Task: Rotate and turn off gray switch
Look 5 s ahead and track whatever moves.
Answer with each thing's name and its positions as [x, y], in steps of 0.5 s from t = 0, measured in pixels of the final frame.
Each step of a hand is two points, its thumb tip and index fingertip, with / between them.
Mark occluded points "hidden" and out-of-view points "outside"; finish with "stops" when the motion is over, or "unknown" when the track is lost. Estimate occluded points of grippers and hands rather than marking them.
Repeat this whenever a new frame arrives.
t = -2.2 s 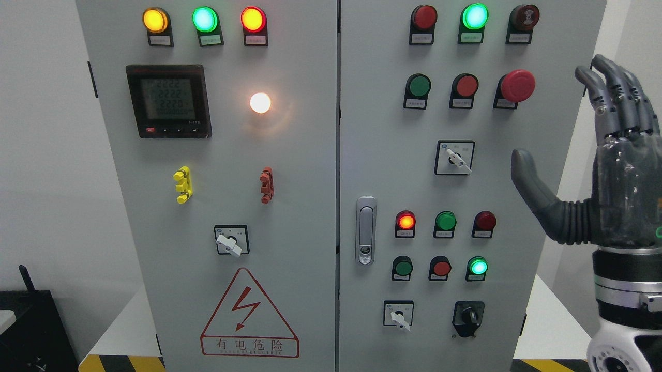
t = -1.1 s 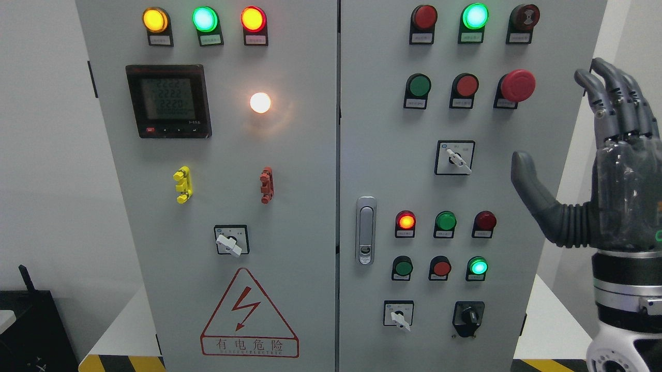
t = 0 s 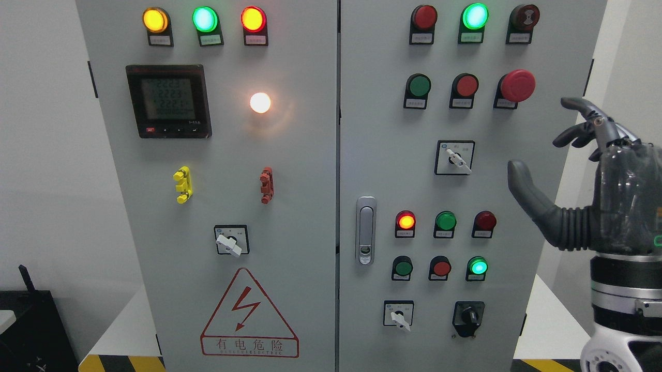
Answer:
gray five-fingered robot hand: [515, 163]/[564, 101] [500, 180]/[541, 134] [484, 188]/[519, 158] [469, 185]/[502, 162] [460, 176]/[493, 158] [457, 171]/[490, 158] [455, 168]/[488, 159] [448, 167]/[482, 161] [444, 167]/[477, 163] [440, 167]/[472, 165] [439, 164]/[468, 165]

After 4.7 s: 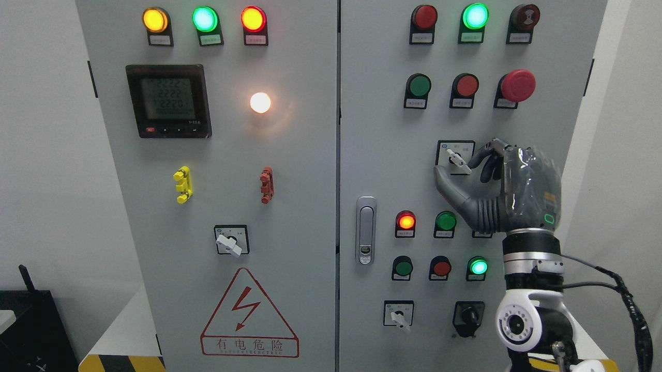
gray five-fingered robot hand: [439, 167]/[470, 165] [440, 162]/[468, 164] [440, 161]/[467, 165] [445, 158]/[465, 165] [445, 156]/[465, 165] [446, 155]/[465, 166] stops

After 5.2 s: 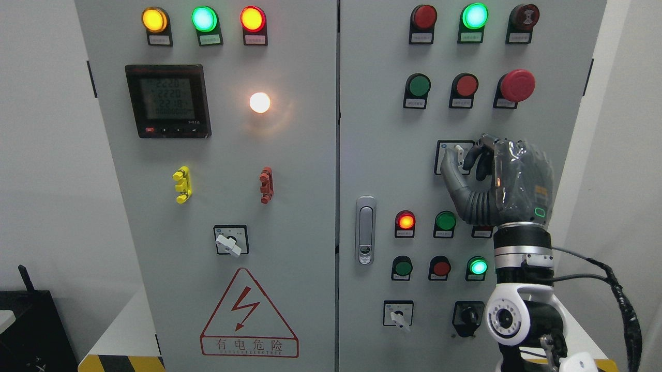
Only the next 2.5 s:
gray five-fingered robot hand: [449, 151]/[465, 167] [450, 157]/[468, 169] [452, 163]/[470, 172] [453, 168]/[472, 174] [450, 211]/[470, 178] [458, 237]/[492, 168]

